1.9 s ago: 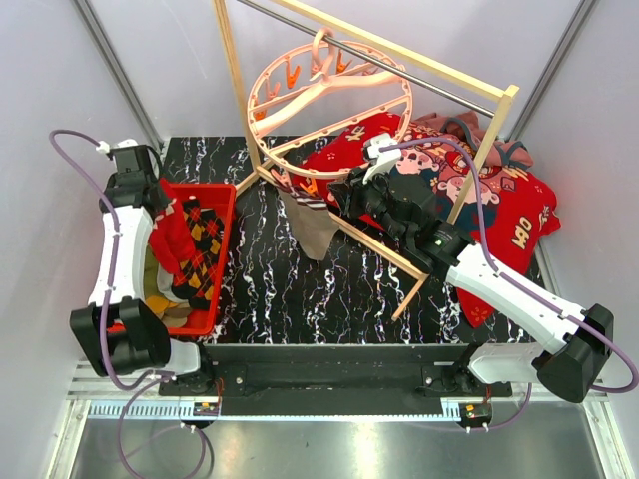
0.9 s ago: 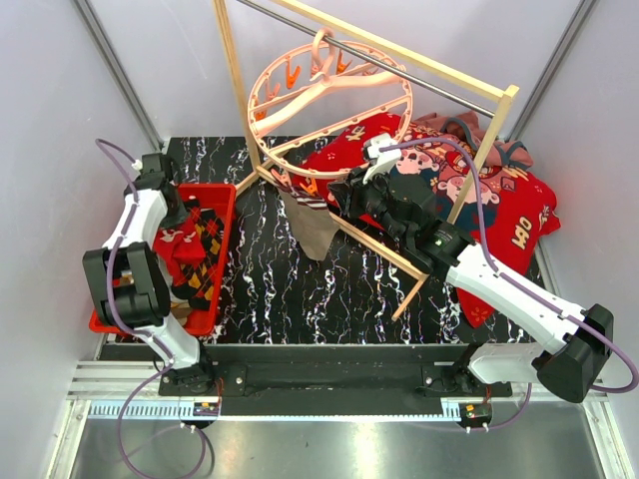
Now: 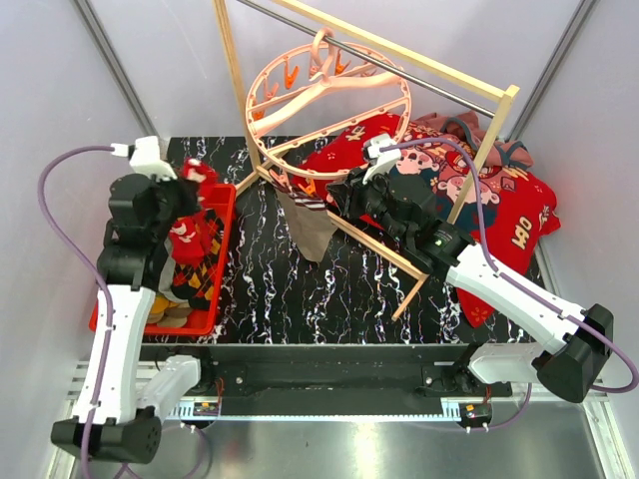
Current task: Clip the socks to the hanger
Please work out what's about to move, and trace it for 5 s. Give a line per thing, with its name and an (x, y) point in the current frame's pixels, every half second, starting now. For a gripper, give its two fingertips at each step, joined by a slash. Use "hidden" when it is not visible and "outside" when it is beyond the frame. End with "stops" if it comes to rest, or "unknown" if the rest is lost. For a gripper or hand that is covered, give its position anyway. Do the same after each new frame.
red Christmas sock: (197, 188) (264, 208) (313, 225) (322, 225) (321, 232) (322, 237) (324, 238) (325, 239) (326, 241) (325, 238) (322, 234)
left gripper: (198, 194)/(199, 189) (261, 195)/(260, 191) (310, 213)/(308, 209) (318, 214)/(316, 210) (320, 217)/(318, 213) (322, 217)/(320, 213) (324, 214)/(322, 210) (325, 212)/(323, 208) stops

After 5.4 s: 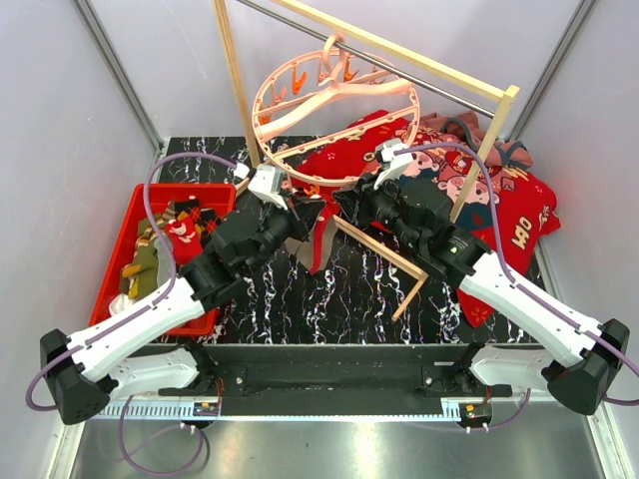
red Christmas sock: (321, 234) (325, 237) (330, 238) (339, 228) (331, 231) (325, 227) (322, 227) stops
brown sock with striped cuff: (309, 231) (309, 228) (309, 226) (320, 224) (308, 227) (306, 220) (301, 219) (298, 218) stops
left gripper: (324, 206)/(323, 202) (328, 207)/(326, 202) (330, 207)/(328, 202) (312, 220)/(315, 203) (297, 219)/(302, 201) (288, 217)/(295, 197) (284, 219)/(293, 198) (271, 220)/(275, 196) (245, 218)/(236, 189) (217, 219)/(208, 191) (193, 227)/(199, 212)
right gripper: (332, 194)/(336, 200) (333, 197)/(343, 210) (336, 201)/(352, 221) (357, 210)/(370, 237) (359, 199)/(369, 225) (345, 198)/(361, 221) (342, 192)/(356, 212) (340, 189)/(352, 204) (339, 188)/(347, 200) stops

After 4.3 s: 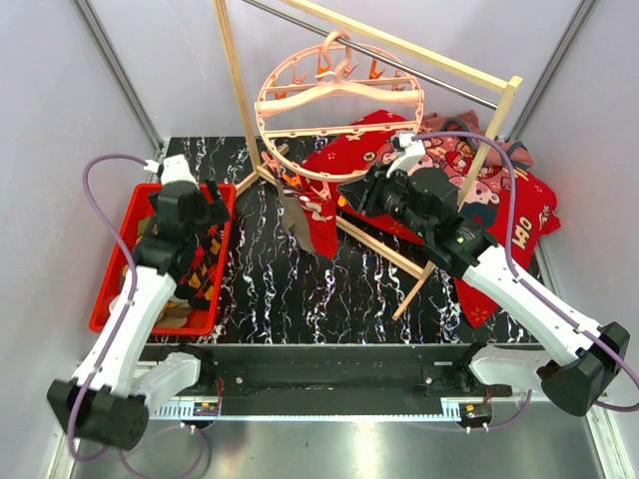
red Christmas sock: hidden hidden (185, 242) (184, 244) (184, 245) (199, 229) (220, 207) (261, 212) (310, 227) (337, 234) (337, 232)
black, red and yellow argyle sock: (202, 239) (202, 239) (202, 239) (202, 239) (202, 239) (197, 239) (191, 238) stops
left gripper: (227, 216)/(212, 183) (203, 224)/(203, 203) (180, 232)/(194, 224) (181, 230)/(191, 226) (184, 227)/(190, 225) (196, 214)/(200, 211) (211, 200)/(212, 195) (253, 204)/(254, 199) (306, 215)/(307, 210) (337, 218)/(338, 213) (339, 214)/(339, 209)

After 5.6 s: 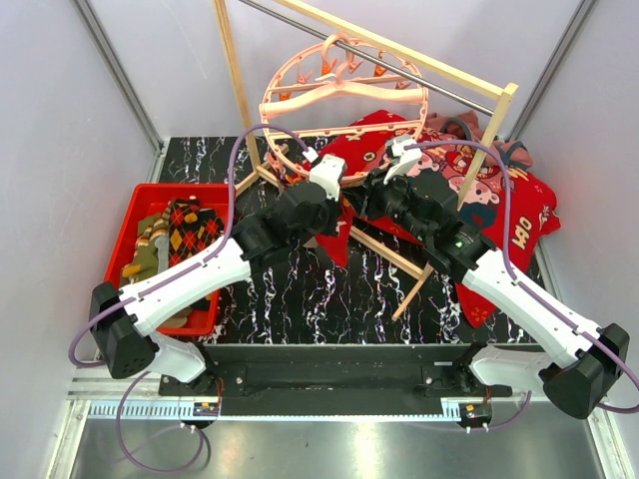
right gripper: (341, 190)/(347, 198) (342, 189)/(348, 197) (344, 189)/(349, 197) (344, 189)/(349, 197) (344, 189)/(349, 197) (344, 188)/(349, 196) (343, 187)/(348, 195) (345, 185)/(350, 193) (345, 185)/(351, 193) (342, 189)/(353, 208) (351, 196)/(367, 223)

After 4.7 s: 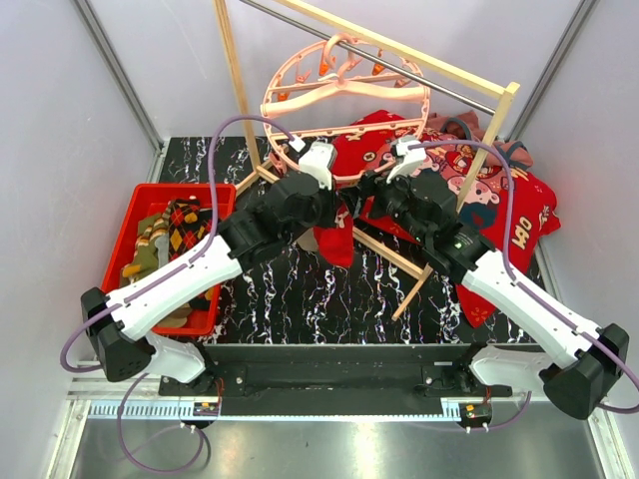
red Christmas sock: (326, 226) (311, 226) (297, 222) stops
red Christmas sock: (337, 233) (321, 232) (308, 227) stops
brown sock with striped cuff: (303, 218) (294, 217) hidden hidden (282, 213) hidden hidden hidden (282, 213) hidden hidden
left gripper: (339, 207)/(339, 202) (325, 210)/(325, 205) (307, 206)/(307, 201) stops
right gripper: (340, 191)/(353, 213) (355, 198)/(373, 227) (350, 206)/(367, 233) (341, 208)/(363, 235) (350, 220)/(375, 247) (356, 225)/(387, 253) (348, 214)/(379, 243) (343, 205)/(369, 233) (338, 195)/(359, 223) (335, 194)/(356, 221) (337, 188)/(358, 217)

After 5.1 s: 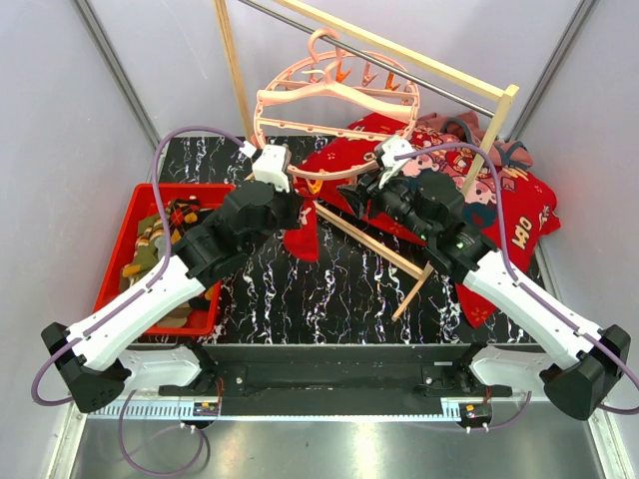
pink round clip hanger: (336, 110) (340, 113) (341, 114) (343, 114) (348, 113) stops
red Christmas sock: (295, 224) (294, 225) (306, 218) (296, 221) (306, 217) stops
red Christmas sock: (304, 229) (303, 231) (316, 222) (309, 229) (316, 224) stops
black, red and yellow argyle sock: (188, 236) (188, 236) (188, 236) hidden (188, 236) (188, 240) (188, 241) (188, 240) (188, 240) (182, 231) (182, 212)
left gripper: (303, 206)/(303, 201) (300, 211)/(301, 202) (275, 227)/(279, 203) (228, 218)/(216, 183) (194, 184)/(208, 180) (189, 230)/(209, 225) (189, 230)/(205, 226) (192, 219)/(204, 216) (195, 209)/(202, 207) (181, 192)/(186, 190) (169, 178)/(174, 175)
right gripper: (337, 188)/(358, 217) (340, 185)/(359, 209) (339, 187)/(353, 205) (338, 190)/(347, 202) stops

